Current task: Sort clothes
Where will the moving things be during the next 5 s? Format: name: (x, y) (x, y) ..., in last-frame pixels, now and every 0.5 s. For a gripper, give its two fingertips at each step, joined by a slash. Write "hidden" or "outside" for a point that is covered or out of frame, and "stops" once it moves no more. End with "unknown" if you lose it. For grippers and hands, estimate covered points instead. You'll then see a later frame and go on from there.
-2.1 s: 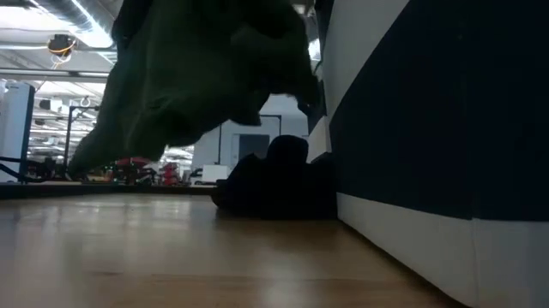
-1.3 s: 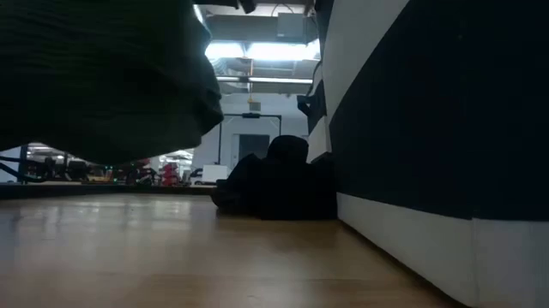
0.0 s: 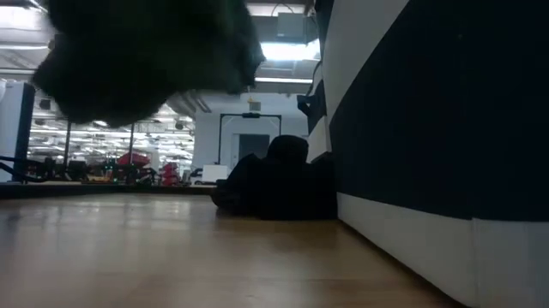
green garment: (150, 38) (232, 2) hidden hidden hidden hidden hidden hidden hidden hidden hidden
right gripper: outside outside outside outside outside outside outside outside outside (247, 104)/(250, 94) (263, 163)/(256, 155)

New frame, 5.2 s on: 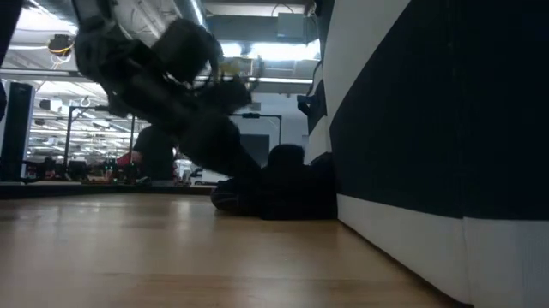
black garment: (278, 187) (280, 188) (262, 176) (231, 127) (217, 90) (211, 78) (209, 74) (221, 67) (247, 31) (285, 4) hidden
right gripper: (269, 187)/(259, 180) (263, 197)/(257, 193) (233, 169)/(229, 167) (203, 91)/(200, 87) (187, 39)/(184, 36) outside outside outside outside outside outside

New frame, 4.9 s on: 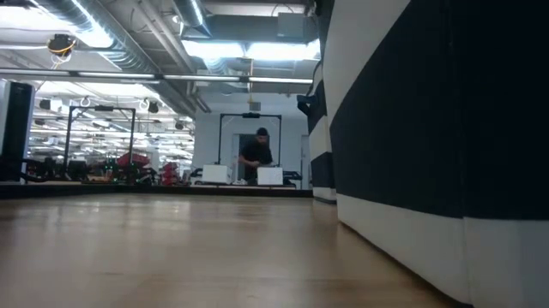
dark grey trousers: hidden hidden hidden hidden hidden hidden hidden hidden (34, 188) (79, 188) (88, 184)
left gripper: outside outside outside outside outside outside outside outside (9, 178)/(15, 176) (113, 175)/(122, 174) (121, 141)/(138, 142)

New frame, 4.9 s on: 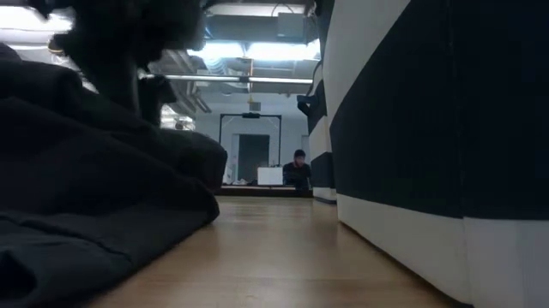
dark grey trousers: (88, 184) (88, 184) (91, 181) (100, 177) (110, 173) (118, 169) (129, 157) (142, 141) (142, 138) (140, 137) (135, 135)
left gripper: (134, 156)/(153, 157) (69, 82)/(81, 82) (50, 128)/(71, 128) (52, 169)/(70, 168) (63, 164)/(74, 162) (76, 145)/(84, 143) (93, 90)/(99, 89) (112, 13)/(118, 13) outside outside outside

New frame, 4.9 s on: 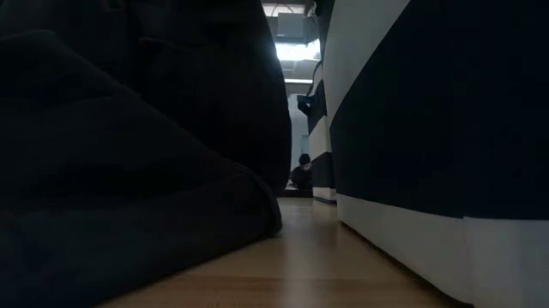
dark grey trousers: (136, 135) (134, 133) (132, 124) (134, 83) (154, 21) hidden hidden (283, 6) (284, 9) (291, 10) (297, 9)

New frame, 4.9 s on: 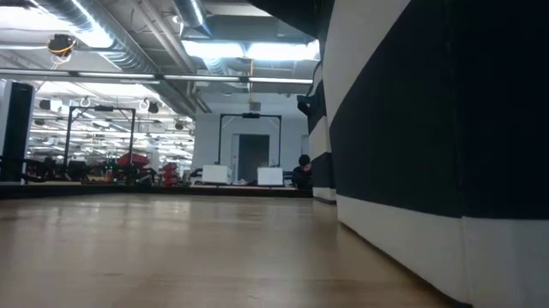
dark grey trousers: (293, 10) (312, 5) hidden hidden hidden hidden hidden hidden hidden hidden hidden

